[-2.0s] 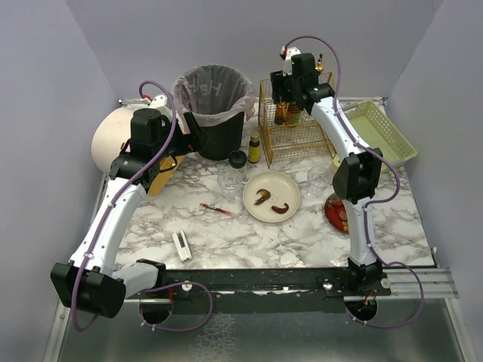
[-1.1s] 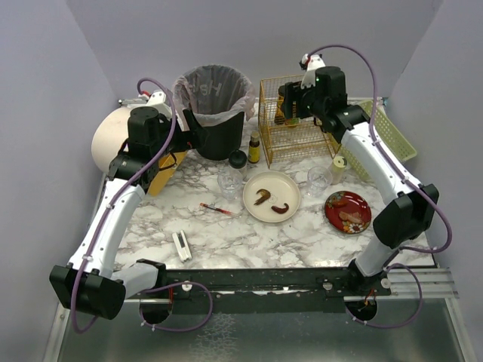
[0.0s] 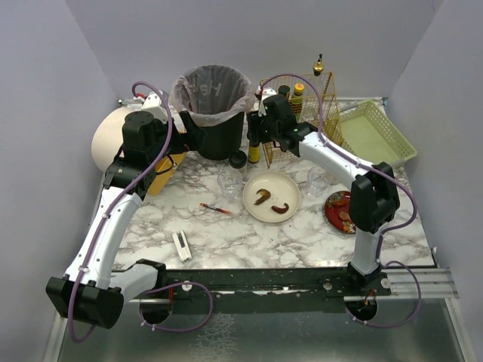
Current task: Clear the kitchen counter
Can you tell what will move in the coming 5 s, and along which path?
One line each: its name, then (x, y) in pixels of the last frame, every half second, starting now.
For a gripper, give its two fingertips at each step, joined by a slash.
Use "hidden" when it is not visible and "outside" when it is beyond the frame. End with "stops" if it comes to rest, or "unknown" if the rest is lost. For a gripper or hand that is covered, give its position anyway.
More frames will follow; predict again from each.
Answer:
small yellow-labelled bottle: (254, 148) (254, 148) (255, 146) (267, 139) (292, 125) (317, 112) (326, 109) (321, 120) (318, 124) stops
robot's left gripper: (180, 134)/(205, 131) (180, 134)/(205, 132) (180, 135)/(205, 133) (179, 136)/(205, 134) (180, 135)/(205, 134) (184, 135)/(209, 135) (187, 135)/(212, 138) (188, 137)/(212, 139) (189, 137)/(213, 140) stops
robot's right gripper: (248, 136)/(261, 132) (246, 137)/(259, 134) (249, 138)/(257, 135) (258, 119)/(267, 116) (314, 100)/(323, 100) (331, 88)/(340, 88) (328, 95)/(336, 95) (321, 106)/(329, 106) (319, 110)/(327, 109) (315, 107)/(332, 106) (325, 97)/(345, 100)

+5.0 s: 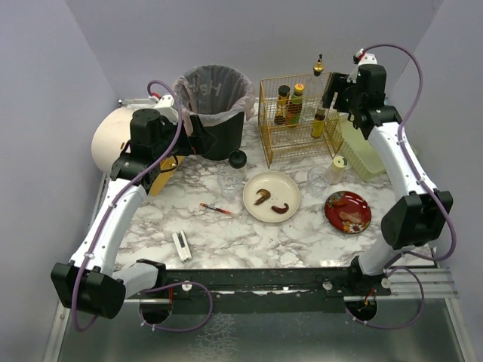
shaker with pale yellow lid: (337, 169) (337, 169) (337, 169) (337, 169) (338, 164) (340, 155) (327, 127) (300, 134) (298, 137) (296, 143) (294, 145)
robot's right gripper: (325, 97)/(345, 100) (326, 142)/(349, 150) (331, 159)/(354, 166) (329, 163)/(348, 168) (334, 162)/(348, 165) (339, 148)/(353, 151) (328, 120)/(342, 122) (300, 126)/(313, 127) (297, 129)/(310, 129) (295, 137)/(307, 137) (292, 137)/(304, 136)

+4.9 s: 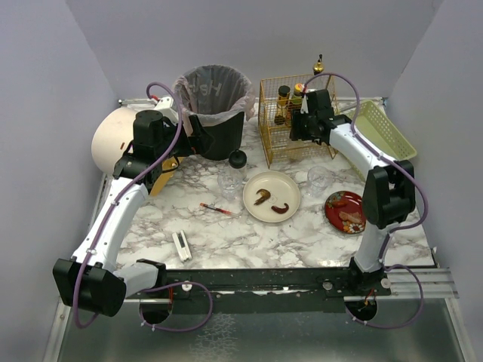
jar with black lid: (238, 164) (238, 164) (238, 164) (238, 164) (238, 164) (238, 162) (241, 153) (243, 145) (282, 119) (294, 112) (292, 114)
robot's left gripper: (190, 140)/(213, 138) (187, 141)/(211, 140) (181, 140)/(207, 138) stops
robot's right gripper: (292, 137)/(305, 135) (288, 142)/(309, 140) (295, 123)/(319, 122) (262, 134)/(284, 129) (235, 158)/(257, 152) (227, 163)/(249, 157) (229, 162)/(245, 157) (233, 146)/(251, 140) (274, 114)/(294, 112) (287, 96)/(306, 95) (285, 104)/(303, 103)

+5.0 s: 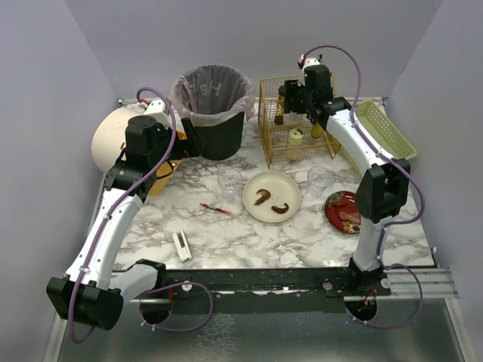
jar with black lid: (292, 114) (293, 120) (293, 124) stops
robot's left gripper: (178, 141)/(203, 139) (178, 141)/(204, 140) (179, 142)/(204, 141) (179, 142)/(205, 141) (179, 141)/(205, 140) (179, 138)/(205, 137) (181, 139)/(206, 137) (213, 152)/(238, 156) (225, 169)/(250, 175) (228, 169)/(252, 175) (229, 170)/(254, 177)
robot's right gripper: (285, 105)/(303, 103) (284, 121)/(301, 119) (284, 121)/(301, 119) (282, 118)/(304, 115) (290, 97)/(315, 94) (302, 120)/(328, 119) (314, 141)/(340, 146) (310, 143)/(335, 148) (317, 143)/(343, 150) (321, 151)/(347, 160) (360, 145)/(381, 162)

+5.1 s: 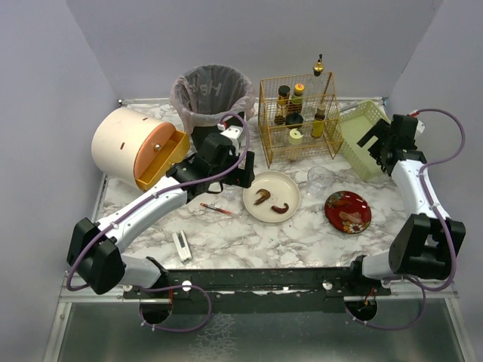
light green plastic basket: (375, 138) (374, 139) (371, 141) (370, 152) (365, 167) (363, 172) stops
clear drinking glass: (318, 181) (318, 181) (318, 181) (318, 181) (311, 186) (310, 185) (310, 185) (310, 185) (310, 185) (310, 185) (307, 181)
red plate with food scraps: (348, 212) (348, 212) (348, 212) (348, 212) (345, 219) (342, 225) stops
robot's left gripper: (230, 170)/(254, 177) (230, 170)/(254, 177) (229, 172)/(253, 179) (230, 172)/(254, 179) (230, 172)/(254, 180) (230, 173)/(254, 180) (232, 172)/(256, 180) (278, 176)/(301, 183) (294, 175)/(313, 179) (300, 178)/(306, 179) (297, 177)/(297, 177)
robot's right gripper: (362, 143)/(383, 159) (360, 134)/(379, 150) (349, 156)/(369, 170) (333, 165)/(353, 177) (311, 169)/(331, 178) (306, 166)/(327, 175) (319, 161)/(342, 169) (335, 146)/(357, 156) (342, 144)/(364, 154) stops

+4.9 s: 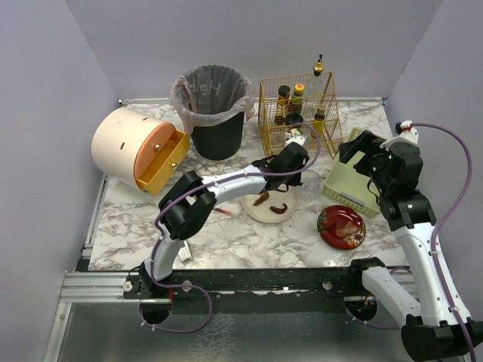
clear drinking glass: (309, 184) (296, 163) (272, 124) (280, 111) (281, 111) (281, 112) (282, 114) (282, 114) (297, 116) (335, 122) (359, 133)
robot's left gripper: (299, 178)/(299, 178) (286, 156)/(286, 156) (259, 118)/(259, 118) (264, 103)/(264, 103) (265, 101)/(265, 101) (265, 103)/(265, 103) (266, 104)/(266, 104) (267, 104)/(267, 104) (265, 104)/(269, 105) (236, 115)/(247, 113) (220, 131)/(239, 129)
robot's right gripper: (343, 144)/(366, 154) (336, 143)/(358, 154) (315, 118)/(325, 128) (304, 104)/(300, 111) (304, 104)/(297, 109) (302, 109)/(293, 113) (300, 115)/(289, 116) (298, 115)/(291, 116) (295, 116)/(290, 118) (329, 112)/(343, 118) (363, 129)/(383, 135)

